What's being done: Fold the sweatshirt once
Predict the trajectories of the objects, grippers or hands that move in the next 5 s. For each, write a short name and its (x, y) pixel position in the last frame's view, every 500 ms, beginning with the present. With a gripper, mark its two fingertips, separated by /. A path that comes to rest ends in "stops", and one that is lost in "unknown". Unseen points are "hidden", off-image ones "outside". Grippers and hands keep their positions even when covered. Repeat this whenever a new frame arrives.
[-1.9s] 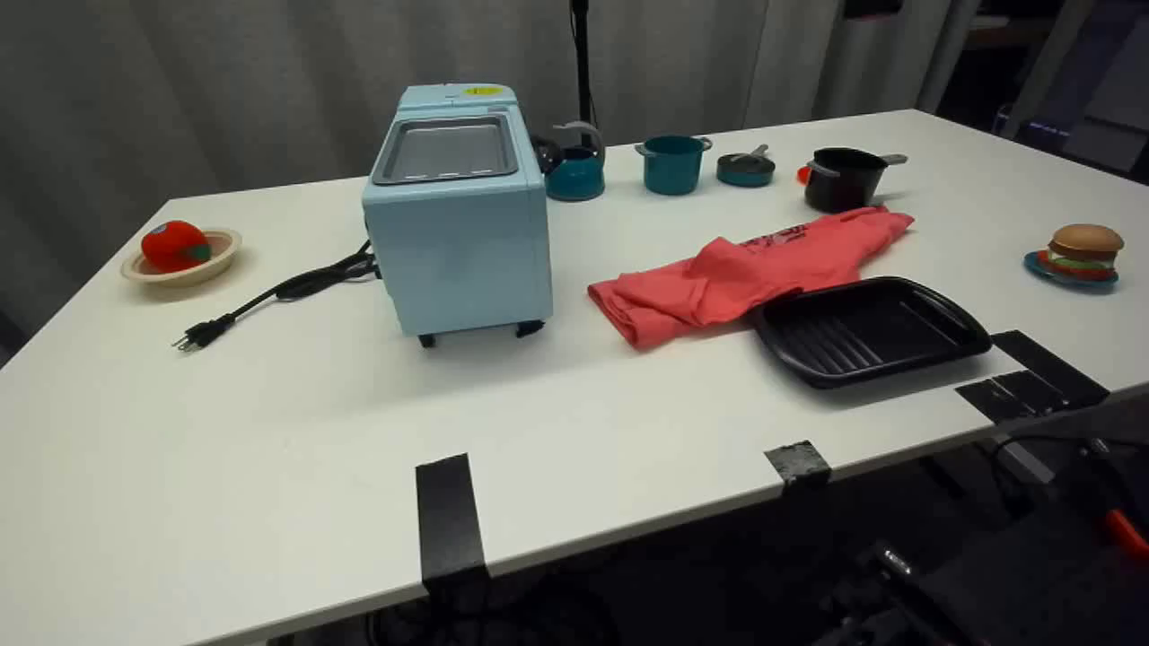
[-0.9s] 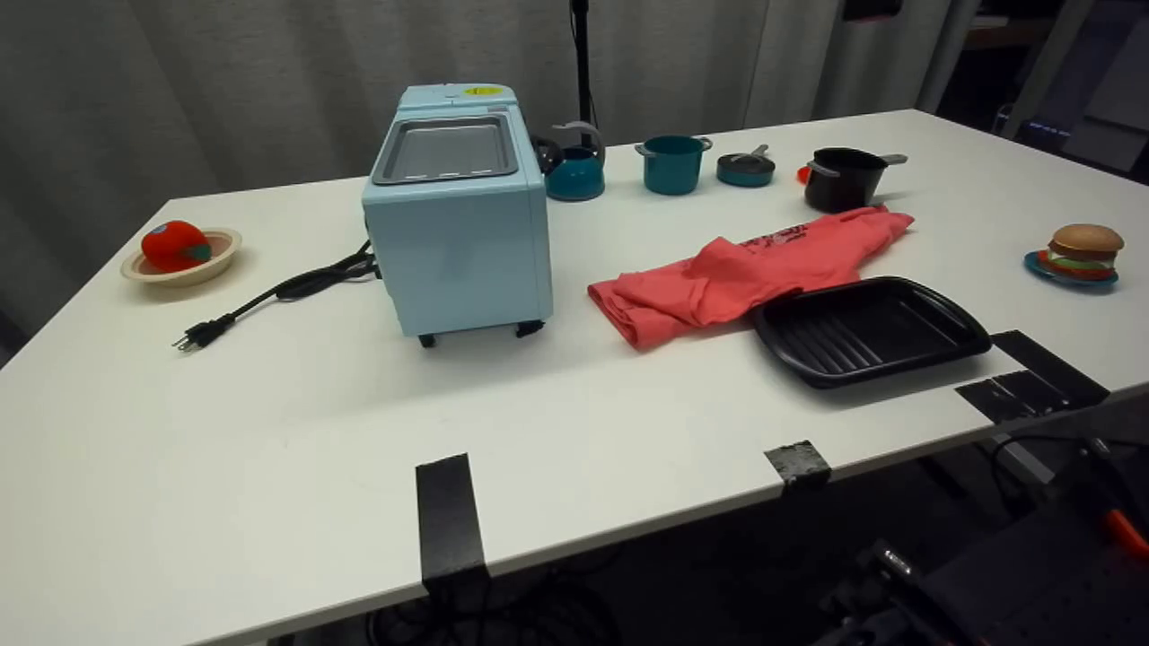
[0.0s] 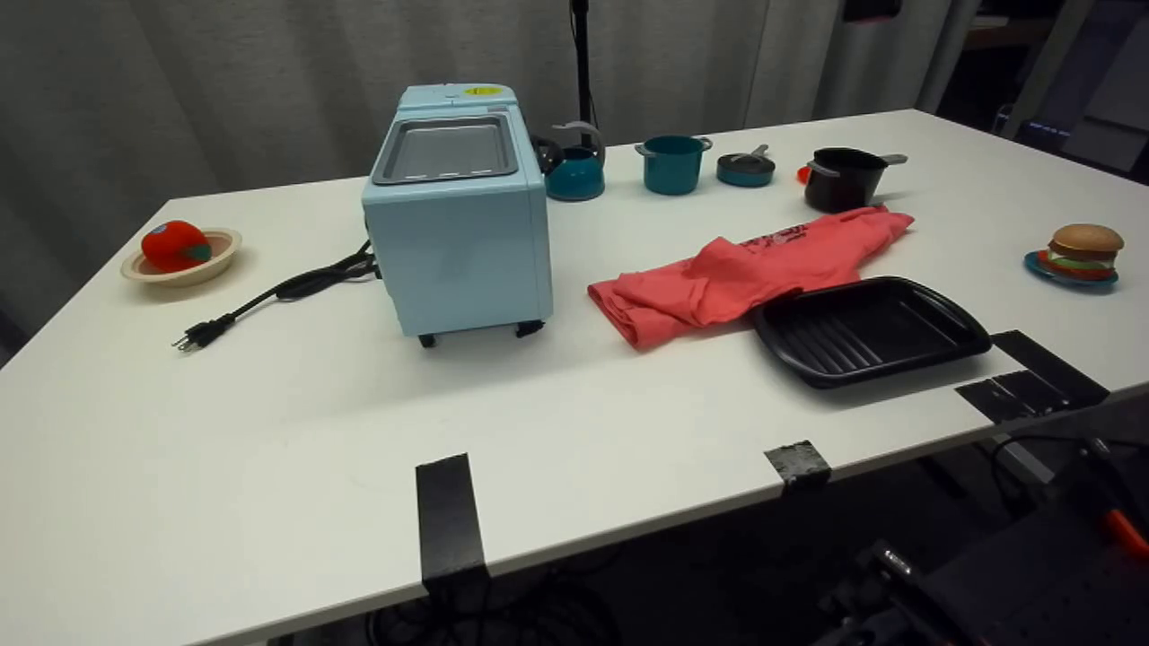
gripper: (876, 12)/outside outside (799, 17)/(697, 6) (768, 76)/(685, 79) (757, 80)/(678, 84) (753, 100)/(675, 104) (744, 181)/(675, 189) (729, 233)/(667, 241) (716, 247)/(657, 256) (716, 252)/(657, 261) (707, 263)/(648, 273)

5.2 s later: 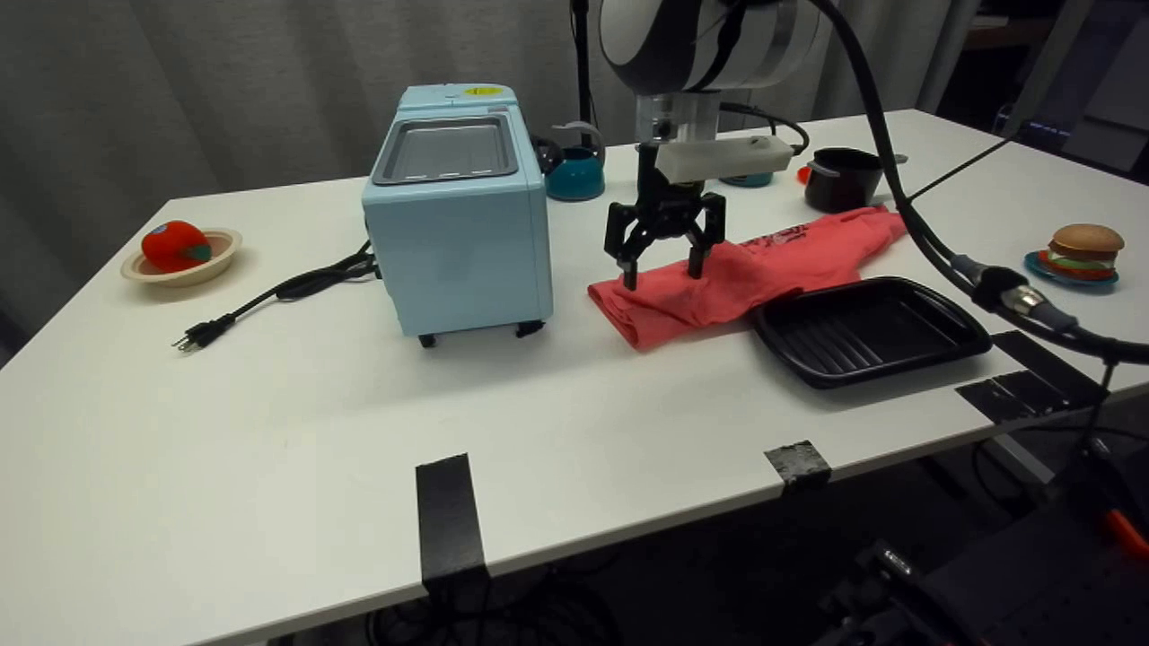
red sweatshirt: (747, 275) (747, 275) (749, 275) (750, 271) (750, 264) (747, 253) (741, 236) (756, 230) (779, 223) (786, 232) (783, 253)
gripper: (693, 277)/(634, 288) (681, 322)/(624, 337) (654, 336)/(623, 345) (633, 325)/(633, 325) (623, 287)/(623, 287) (629, 233)/(629, 233) (668, 182)/(668, 182) (732, 161)/(732, 161) (798, 152)/(798, 152) (848, 146)/(847, 146) (880, 135)/(845, 133)

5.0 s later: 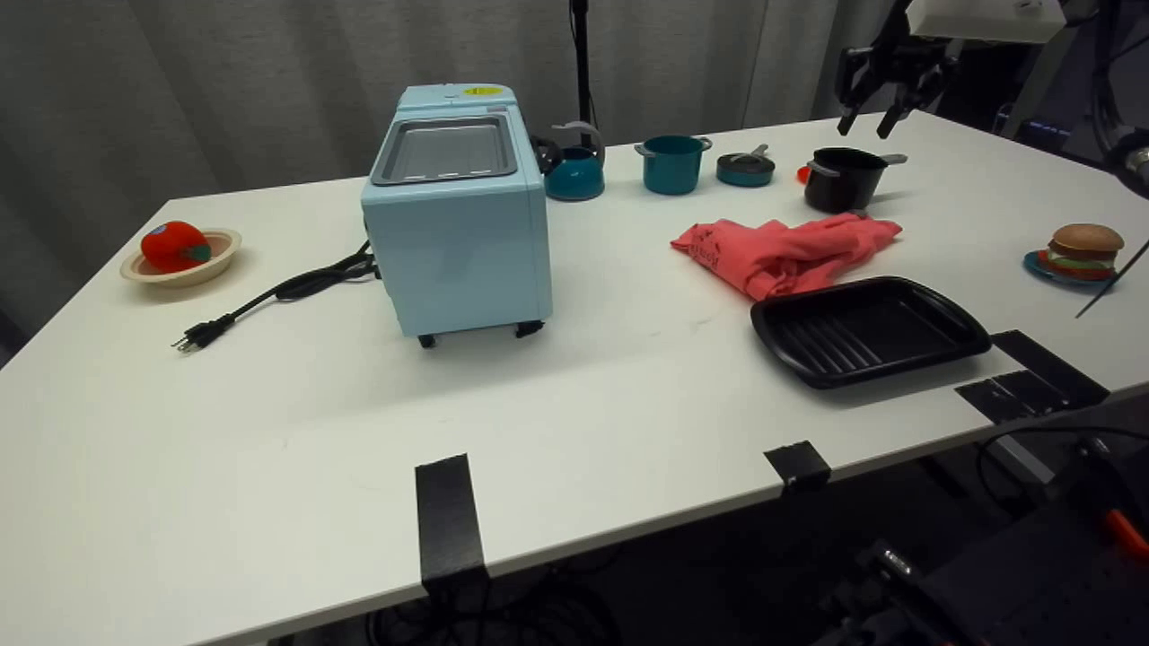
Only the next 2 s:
gripper: (880, 135)/(845, 133) (898, 114)/(834, 113) (888, 88)/(824, 86) (890, 75)/(823, 72) (891, 75)/(824, 72)

